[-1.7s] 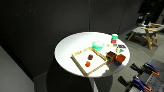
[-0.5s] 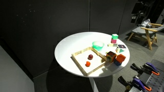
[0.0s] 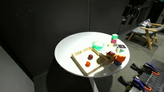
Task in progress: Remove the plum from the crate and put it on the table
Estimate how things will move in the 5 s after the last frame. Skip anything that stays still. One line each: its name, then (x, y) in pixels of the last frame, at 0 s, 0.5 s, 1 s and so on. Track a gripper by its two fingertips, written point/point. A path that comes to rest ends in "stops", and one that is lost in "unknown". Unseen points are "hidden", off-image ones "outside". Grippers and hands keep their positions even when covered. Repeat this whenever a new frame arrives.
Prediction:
gripper: (130, 25)/(124, 25) (121, 28)/(114, 29) (114, 32)/(108, 34) (109, 35)/(104, 38) (108, 38)/(103, 41) (108, 38)/(103, 42) (105, 39)/(101, 43) (102, 43)/(98, 47) (100, 45)/(96, 50) (97, 47)/(93, 52) (96, 49)/(92, 54)

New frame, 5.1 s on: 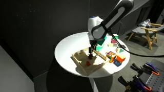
dark red plum: (90, 57) (90, 57) (90, 57) (90, 57) (90, 57) (91, 57) (91, 54) (92, 52) (94, 49) (98, 46) (103, 43)
gripper: (96, 50)/(92, 54) (95, 51)/(92, 56) (95, 52)/(91, 57) (94, 53)/(90, 57) (93, 53)/(89, 58) (92, 55)/(90, 58) (93, 54)/(90, 57) (93, 51)/(90, 53) (96, 48)/(92, 50) (100, 46)/(96, 48) (105, 42)/(101, 44)

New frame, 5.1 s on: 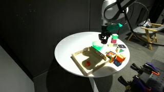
dark red plum: (104, 42) (108, 39) (111, 39) (113, 41) (113, 41) (113, 42) (113, 42) (113, 43) (113, 44) (113, 45) (112, 47)
gripper: (107, 41)/(102, 43) (110, 39)/(106, 40) (114, 39)/(109, 40) (116, 41)/(111, 42) (116, 41)/(111, 42) (116, 41)/(112, 42) (116, 42)/(112, 43) (115, 43)/(111, 44) (115, 44)/(111, 45) (115, 45)/(111, 46) (115, 46)/(110, 47)

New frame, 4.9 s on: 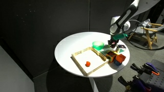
dark red plum: (113, 46) (109, 49) stops
gripper: (115, 46)/(111, 47) (116, 45)/(110, 47) (116, 44)/(109, 46) (116, 42)/(110, 44) (116, 40)/(110, 42) (118, 39)/(112, 42) (122, 39)/(116, 42) (124, 38)/(118, 41) (123, 37)/(117, 40) (123, 36)/(117, 39) (125, 35)/(120, 39)

